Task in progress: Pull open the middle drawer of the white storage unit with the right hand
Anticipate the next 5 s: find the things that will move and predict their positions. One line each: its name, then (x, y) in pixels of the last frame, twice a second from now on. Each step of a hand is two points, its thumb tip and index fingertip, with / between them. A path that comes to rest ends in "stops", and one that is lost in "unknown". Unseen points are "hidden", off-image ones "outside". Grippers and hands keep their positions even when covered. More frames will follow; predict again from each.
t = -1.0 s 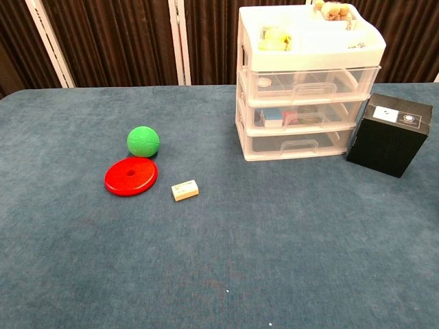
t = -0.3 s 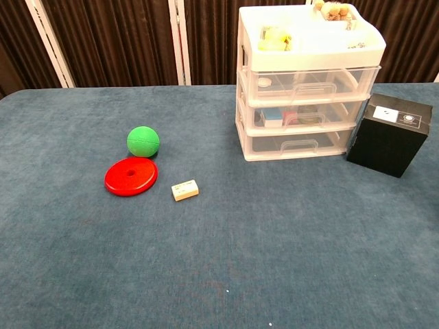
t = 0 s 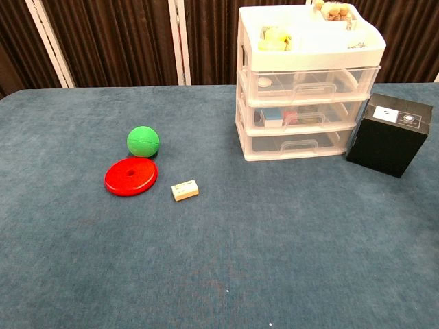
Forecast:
white storage unit: (307, 83) (307, 83) (307, 83) (305, 83) (302, 83) (301, 83) (294, 86) (286, 93) (283, 96) stops
clear drawer with white cap: (308, 79) (308, 79) (308, 79) (306, 79) (303, 79) (301, 80) (294, 83) (286, 92) (283, 95) stops
right robot hand: outside (388, 104)/(372, 75) (308, 109)/(304, 96) (296, 104)/(295, 95) (287, 98)/(283, 94) (282, 96)/(277, 98) (275, 94)/(269, 99) (271, 112)/(258, 116) (272, 116)/(255, 116) (297, 94)/(278, 87) (309, 92)/(288, 86)

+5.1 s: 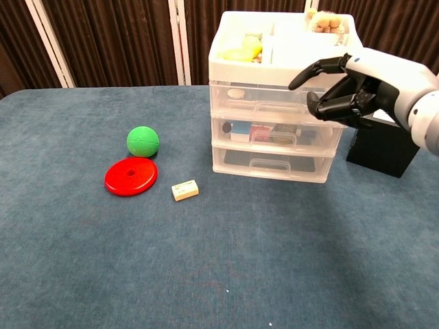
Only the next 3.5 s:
clear drawer with white cap: (283, 96) (283, 96) (283, 111) (281, 114) (286, 122) stops
right robot hand: (310, 93)/(289, 88) (316, 110)/(296, 88) (318, 102)/(302, 108) (318, 101)/(301, 108) (330, 110)/(313, 120) (338, 114)/(321, 128) (364, 80)/(342, 91) outside

